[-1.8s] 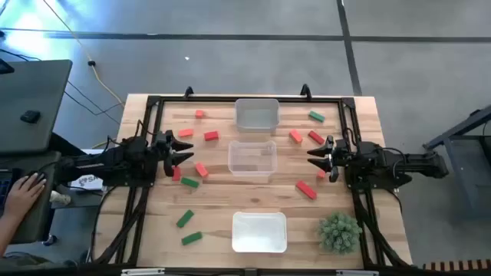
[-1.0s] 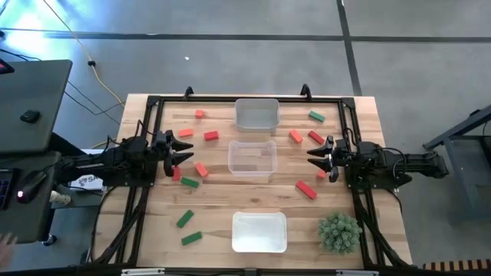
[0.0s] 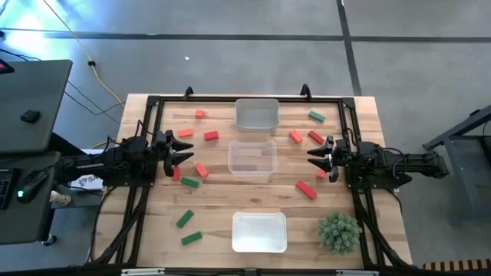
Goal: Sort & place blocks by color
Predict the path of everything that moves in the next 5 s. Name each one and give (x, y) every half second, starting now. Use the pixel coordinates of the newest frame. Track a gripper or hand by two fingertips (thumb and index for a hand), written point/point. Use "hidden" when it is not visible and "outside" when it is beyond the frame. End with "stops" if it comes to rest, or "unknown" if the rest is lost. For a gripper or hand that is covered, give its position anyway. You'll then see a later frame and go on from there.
robot's right gripper: (307, 159)/(307, 153) (307, 159)/(307, 153) (307, 159)/(307, 153) (307, 159)/(307, 153) (307, 158)/(307, 152) (308, 151)/(308, 146) (318, 138)/(317, 134) (329, 127)/(327, 124) (324, 118)/(328, 114) (319, 112)/(328, 107) (308, 122)/(317, 117)

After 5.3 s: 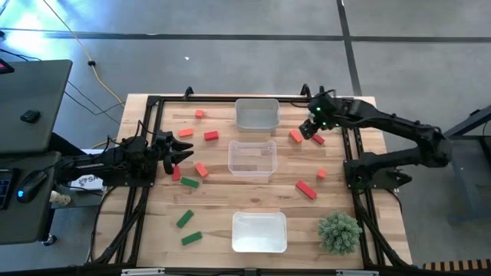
orange block: (295, 136) (295, 136) (295, 136) (295, 136) hidden hidden (286, 133) hidden (262, 91) (254, 97) hidden
robot's right gripper: (304, 126)/(312, 120) (296, 134)/(304, 128) (294, 138)/(301, 131) (292, 140)/(299, 133) (294, 140)/(298, 136) (298, 142)/(301, 139) (291, 133)/(295, 130) (282, 110)/(286, 108) (261, 91)/(265, 89) (252, 108)/(256, 106) (254, 121)/(258, 118)

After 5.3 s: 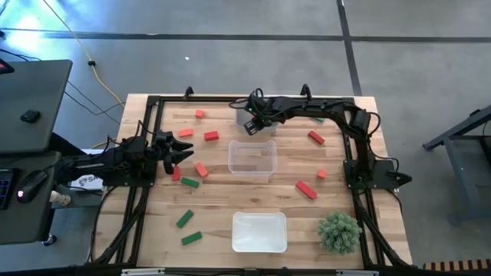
robot's left gripper: (193, 146)/(194, 152) (193, 146)/(194, 152) (193, 145)/(194, 151) (193, 142)/(194, 149) (192, 141)/(193, 147) (193, 132)/(196, 140) (199, 118)/(202, 127) (199, 110)/(202, 118) (201, 118)/(205, 125) (207, 128)/(207, 136) (207, 132)/(207, 140)
robot's right gripper: (258, 123)/(262, 120) (260, 124)/(264, 122) (259, 124)/(265, 121) (258, 122)/(266, 119) (260, 113)/(268, 109) (259, 112)/(267, 108) (257, 117)/(265, 112) (256, 121)/(263, 116) stops

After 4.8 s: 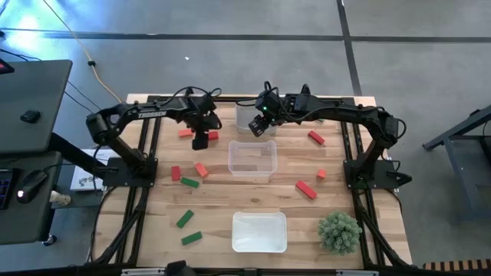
red block: (211, 136) (211, 136) (211, 136) (212, 136) (212, 136) (216, 136) (229, 138) (241, 148) (246, 156) stops
robot's left gripper: (208, 132)/(208, 140) (209, 128)/(210, 135) (210, 130)/(210, 137) (210, 133)/(210, 140) (211, 135)/(211, 139) (215, 135)/(215, 140) (231, 137)/(231, 142) (242, 148)/(242, 153) (246, 157)/(246, 162) stops
robot's right gripper: (256, 121)/(263, 115) (256, 121)/(263, 115) (256, 121)/(263, 115) (256, 121)/(263, 115) (256, 121)/(263, 115) (258, 119)/(265, 113) (269, 103)/(277, 98) (278, 99)/(286, 94) (279, 101)/(287, 96) (280, 102)/(288, 97) (285, 107)/(293, 102)

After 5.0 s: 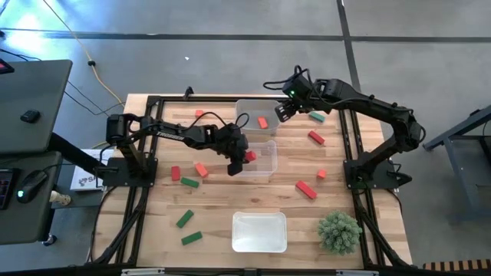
hand on the right: outside outside outside outside outside outside outside outside (338, 273)/(354, 263) (340, 274)/(357, 262) (327, 267)/(344, 257)
robot's left gripper: (248, 156)/(249, 162) (248, 154)/(249, 164) (249, 141)/(249, 152) (241, 118)/(244, 128) (227, 118)/(231, 126) stops
robot's right gripper: (285, 106)/(293, 102) (286, 106)/(294, 102) (295, 106)/(303, 101) (306, 93)/(315, 86) (313, 86)/(322, 80) (314, 103)/(320, 96) (314, 112)/(320, 105) (314, 114)/(319, 106) (315, 118)/(320, 110) (319, 117)/(324, 109) (298, 94)/(305, 87)

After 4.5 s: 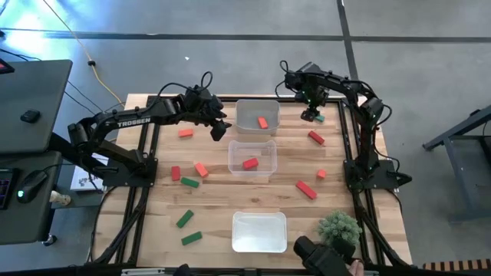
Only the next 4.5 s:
small green potted plant: (339, 233) (339, 233) (340, 232) (341, 232) (346, 232) (350, 233) stops
hand on the right: (341, 274)/(357, 262) (326, 267)/(343, 256) (311, 260)/(330, 250) (303, 256)/(323, 247) (309, 260)/(329, 249) (317, 266)/(336, 253) (322, 269)/(340, 255) (327, 268)/(343, 255) (329, 268)/(346, 252) (329, 268)/(346, 249)
robot's right gripper: (319, 116)/(324, 108) (296, 92)/(303, 86) (279, 82)/(286, 78) (285, 94)/(293, 92) (291, 98)/(299, 95) (298, 102)/(307, 99) (296, 106)/(304, 102) (304, 103)/(311, 97) (311, 113)/(317, 106) (312, 116)/(317, 109)

